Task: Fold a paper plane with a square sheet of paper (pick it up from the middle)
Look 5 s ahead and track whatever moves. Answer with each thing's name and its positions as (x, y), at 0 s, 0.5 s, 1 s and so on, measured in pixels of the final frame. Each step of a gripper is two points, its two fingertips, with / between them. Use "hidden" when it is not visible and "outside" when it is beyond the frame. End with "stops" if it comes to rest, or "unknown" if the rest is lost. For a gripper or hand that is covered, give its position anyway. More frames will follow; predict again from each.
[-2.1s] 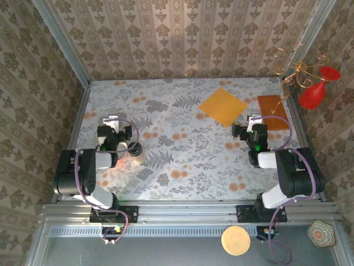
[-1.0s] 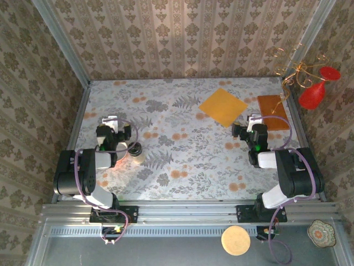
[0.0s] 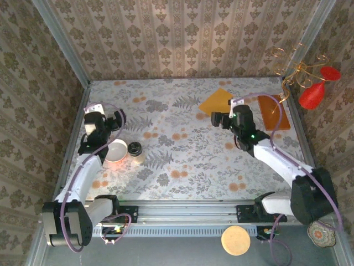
orange square sheet of paper: (223, 107) (223, 107) (223, 107) (222, 108) (216, 119) (210, 132) (205, 146) (203, 148) (201, 146) (199, 144) (195, 145)
robot's left gripper: (100, 118)/(119, 111) (135, 117)/(152, 114) (164, 122)/(179, 119) (166, 125)/(182, 122) (166, 128)/(181, 125) (167, 130)/(178, 126) (188, 139)/(197, 138) (191, 144)/(199, 143) (189, 146)/(193, 145) (189, 146)/(193, 145) (184, 140)/(189, 139)
robot's right gripper: (217, 112)/(237, 111) (203, 113)/(221, 115) (209, 104)/(220, 108) (209, 109)/(218, 112) (205, 124)/(214, 126) (198, 151)/(206, 152) (218, 145)/(224, 148) (219, 148)/(222, 150) (216, 147)/(219, 149) (211, 145)/(214, 147) (210, 139)/(214, 141)

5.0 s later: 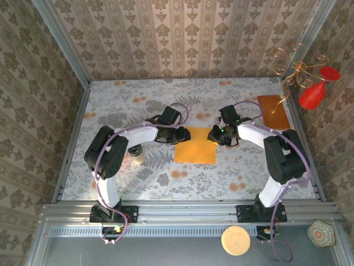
orange square sheet of paper: (195, 145) (195, 145) (194, 143) (192, 143) (189, 145) (185, 143) (181, 139) (180, 130) (186, 120) (186, 119) (189, 120)
robot's left gripper: (184, 140)/(189, 139) (182, 142)/(189, 140) (182, 142)/(194, 137) (175, 139)/(186, 134) (176, 140)/(186, 134) (177, 140)/(188, 134) (177, 142)/(184, 139) (176, 122)/(180, 120) (183, 115)/(185, 113) (181, 114)/(183, 112) (178, 116)/(183, 112)
robot's right gripper: (210, 139)/(214, 141) (209, 141)/(212, 143) (204, 140)/(207, 141) (205, 134)/(208, 136) (202, 136)/(205, 138) (195, 134)/(198, 136) (189, 134)/(191, 135) (202, 119)/(209, 123) (193, 114)/(199, 119) (192, 115)/(195, 117) (199, 117)/(199, 117)

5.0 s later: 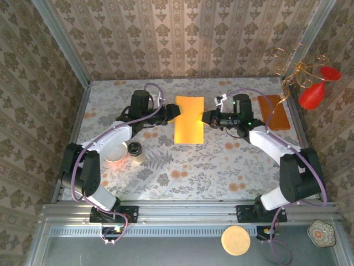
orange square sheet of paper: (189, 120) (214, 120) (200, 145) (201, 150) stops
robot's left gripper: (178, 116)/(183, 112) (159, 124)/(170, 116) (171, 132)/(183, 126) (182, 151)/(195, 149) (188, 151)/(197, 149) (191, 148)/(198, 147) (191, 149)/(196, 148) stops
robot's right gripper: (199, 117)/(199, 118) (216, 117)/(217, 117) (199, 138)/(199, 139) (205, 147)/(206, 147) (206, 145)/(206, 145) (206, 147)/(207, 147) (207, 147)/(210, 149) (215, 141)/(218, 143) (215, 142)/(218, 144) stops

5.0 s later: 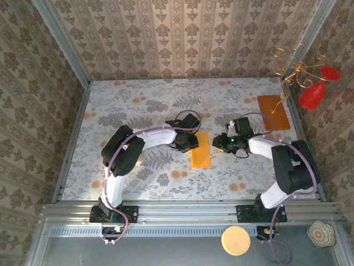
robot's left gripper: (189, 149)/(194, 147) (189, 149)/(194, 147) (190, 149)/(195, 147) (190, 149)/(195, 147) (190, 149)/(195, 147) (190, 148)/(196, 146) (189, 136)/(193, 135) (201, 148)/(202, 148) (196, 149)/(197, 149) (180, 143)/(181, 142) (195, 144)/(196, 143)
robot's right gripper: (213, 144)/(217, 146) (213, 144)/(217, 146) (211, 144)/(214, 146) (204, 148)/(206, 149) (204, 149)/(206, 150) (205, 151)/(207, 151) stops

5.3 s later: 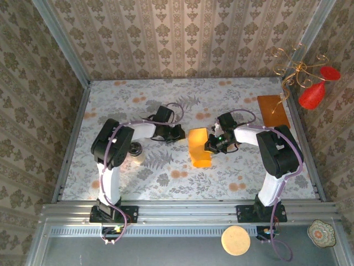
robot's left gripper: (184, 138)/(185, 138) (197, 139)/(198, 139) (188, 133)/(189, 133) (179, 125)/(180, 125) (195, 147)/(196, 147) (187, 151)/(188, 150) (198, 150)/(199, 149) (187, 161)/(188, 160) (196, 152)/(197, 152) (188, 165)/(189, 165) (180, 158)/(183, 158)

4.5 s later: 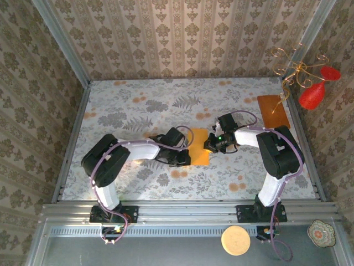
robot's left gripper: (189, 165)/(190, 164) (180, 158)/(182, 158) (192, 140)/(197, 139) (195, 141)/(200, 139) (194, 141)/(199, 139) (194, 141)/(198, 139) (194, 141)/(198, 139) (194, 141)/(198, 139) (191, 136)/(195, 135) stops
robot's right gripper: (206, 149)/(206, 149) (207, 145)/(210, 146) (214, 145)/(220, 149) (214, 148)/(219, 152) (210, 156)/(214, 159) (209, 156)/(211, 158) (209, 155)/(210, 155) (201, 149)/(202, 149) (201, 150)/(202, 150) (200, 149)/(201, 149) (199, 147)/(199, 147)

